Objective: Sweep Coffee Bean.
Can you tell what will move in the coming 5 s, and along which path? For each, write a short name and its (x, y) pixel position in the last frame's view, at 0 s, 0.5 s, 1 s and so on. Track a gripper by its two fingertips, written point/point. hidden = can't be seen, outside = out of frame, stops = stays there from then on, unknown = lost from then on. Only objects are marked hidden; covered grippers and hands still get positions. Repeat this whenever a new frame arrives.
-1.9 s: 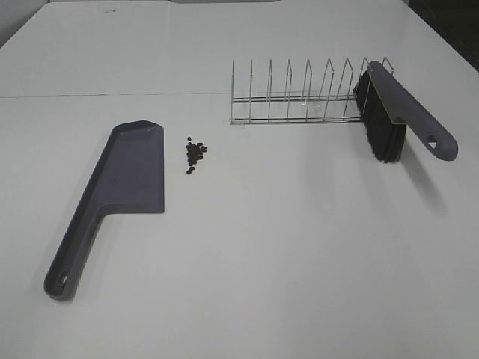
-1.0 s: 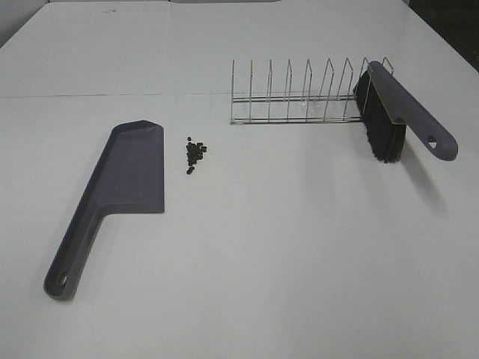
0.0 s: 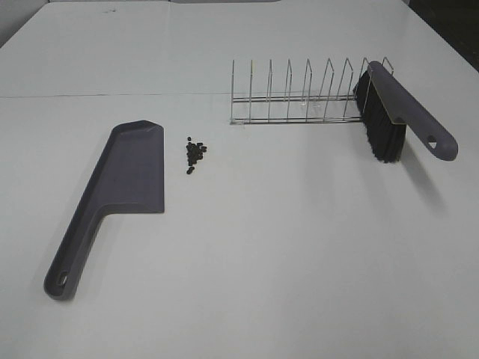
left gripper: outside outside outside outside outside outside outside outside outside (22, 223)/(72, 222) (39, 235)/(88, 235)

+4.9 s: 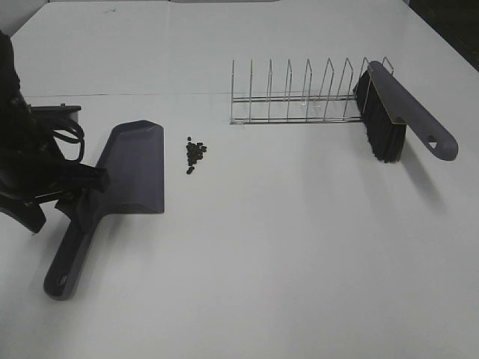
dark gray dustpan: (113, 195) (113, 195) (113, 195) (111, 180) (109, 165) (108, 157) stops
left gripper: (37, 232)/(86, 232) (46, 242)/(92, 243) (56, 244)/(99, 247) (59, 226)/(95, 228) (62, 208)/(91, 209) (63, 200)/(89, 201) stops
right gripper: outside outside outside outside outside outside outside outside (399, 44)/(445, 43) (379, 63)/(418, 58) (373, 92)/(408, 87)

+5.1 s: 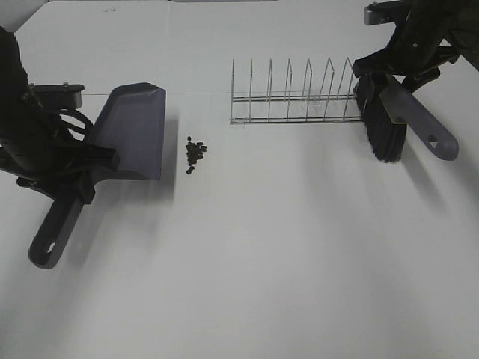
dark gray dustpan: (108, 161) (108, 161) (108, 162) (104, 166) (106, 197) stops
gray hand brush with black bristles: (398, 113) (406, 109) (427, 52) (423, 41) (373, 112) (311, 146) (253, 158) (195, 160) (217, 89) (309, 28) (414, 60)
dark coffee beans: (195, 154) (195, 154) (195, 154) (195, 154) (195, 154) (195, 154) (184, 157) (144, 168) (129, 175) (123, 178) (123, 178)
left gripper: (61, 201)/(88, 203) (61, 201)/(88, 203) (61, 202)/(88, 204) (56, 205)/(82, 208) (60, 233)/(85, 237) (64, 236)/(89, 240) stops
right gripper: (371, 99)/(406, 95) (381, 103)/(401, 98) (400, 48)/(425, 43) (398, 33)/(425, 28) (342, 108)/(368, 103) (285, 142)/(308, 137) (228, 155)/(251, 150) (167, 155)/(192, 150) (185, 80)/(212, 74) (277, 18)/(306, 16) (385, 52)/(412, 50)

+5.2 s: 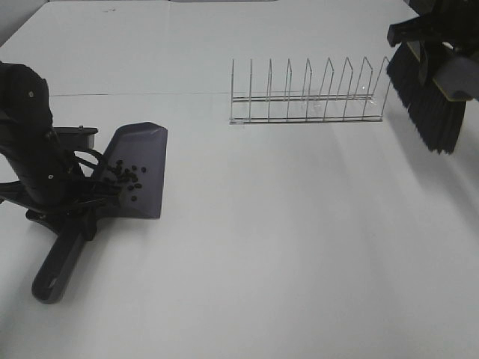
dark gray dustpan: (109, 199) (109, 199) (109, 199) (109, 199) (109, 199) (109, 199) (111, 195) (125, 192) (151, 192) (165, 192) (165, 192)
gray hand brush with black bristles: (449, 91) (427, 116) (414, 114) (409, 105) (408, 95) (402, 105) (402, 111) stops
dark coffee beans: (123, 178) (123, 178) (123, 178) (123, 178) (123, 178) (123, 178) (124, 175) (136, 173) (160, 174) (172, 175) (172, 175)
left gripper: (64, 237)/(90, 240) (64, 237)/(90, 240) (64, 237)/(90, 240) (64, 237)/(90, 240) (64, 237)/(90, 240) (64, 237)/(90, 240) (66, 234)/(92, 236) (79, 229)/(110, 231) (104, 227)/(146, 227) (96, 193)/(149, 197) (45, 135)/(94, 144)
right gripper: (422, 84)/(446, 79) (402, 111)/(425, 106) (390, 109)/(412, 105) (385, 99)/(407, 95) (387, 89)/(408, 86) (378, 95)/(403, 92) (370, 85)/(412, 82) (367, 64)/(421, 63) (369, 47)/(425, 48) (383, 30)/(442, 33) (418, 54)/(469, 57)

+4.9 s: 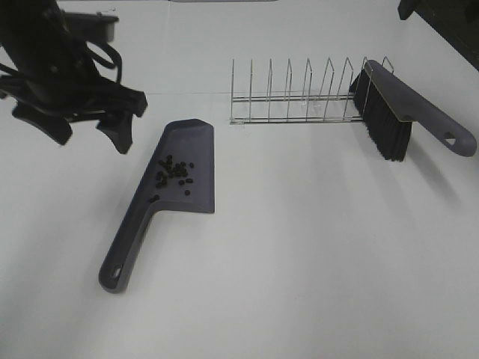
left gripper: (64, 144)/(123, 153) (0, 112)/(19, 120) outside outside outside outside outside outside outside outside outside
right gripper: (403, 19)/(466, 22) (457, 141)/(478, 144) outside outside outside outside outside outside outside outside outside

